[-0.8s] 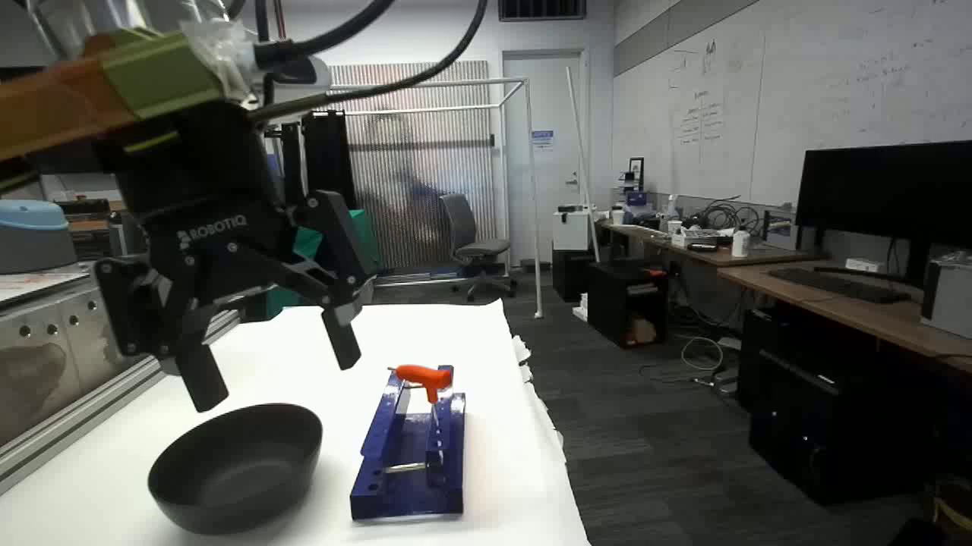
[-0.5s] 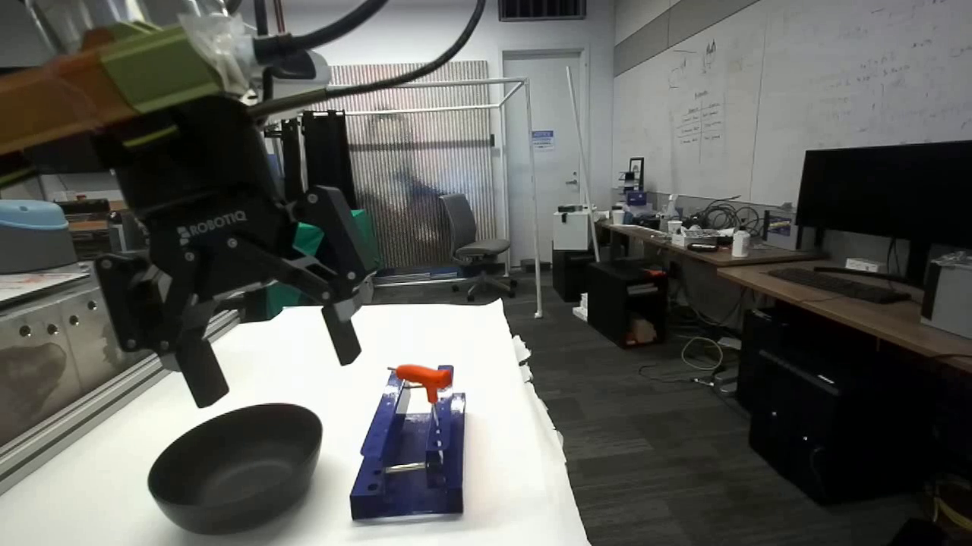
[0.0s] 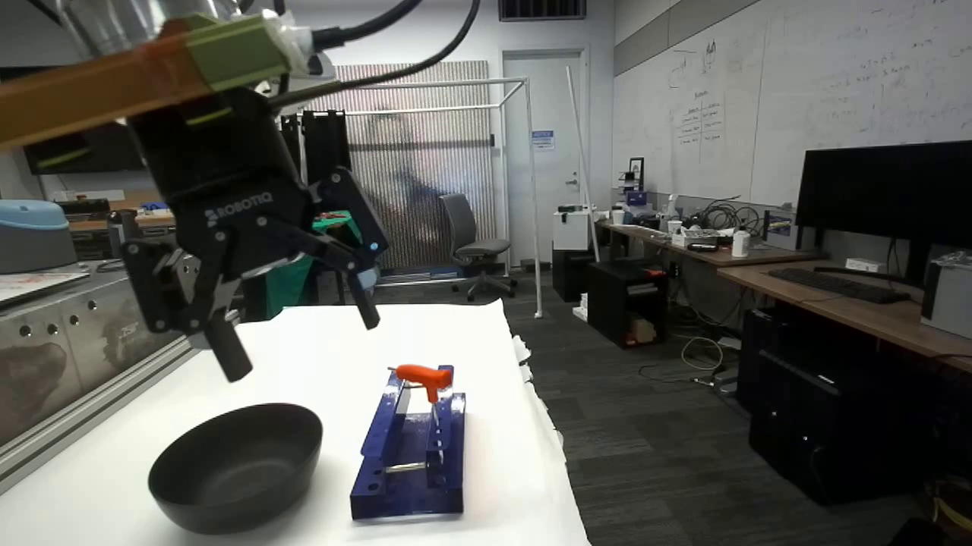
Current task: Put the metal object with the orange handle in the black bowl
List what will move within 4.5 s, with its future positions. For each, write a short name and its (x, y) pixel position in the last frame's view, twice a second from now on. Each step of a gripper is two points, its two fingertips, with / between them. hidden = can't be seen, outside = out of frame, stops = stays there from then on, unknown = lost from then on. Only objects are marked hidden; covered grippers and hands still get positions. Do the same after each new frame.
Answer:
orange-handled hex key: (428, 406) (428, 406) (428, 406) (429, 407) (440, 409) (439, 382) (361, 351) (288, 341) (270, 368) (267, 420)
gripper: (370, 326)/(248, 373) (434, 265)/(348, 295) (463, 319)/(395, 341) (473, 356)/(409, 381) (471, 381)/(437, 395) (458, 374)/(443, 380) (384, 314)/(364, 318) (298, 318)/(274, 314) (289, 357)/(271, 349) (280, 423)/(264, 415)

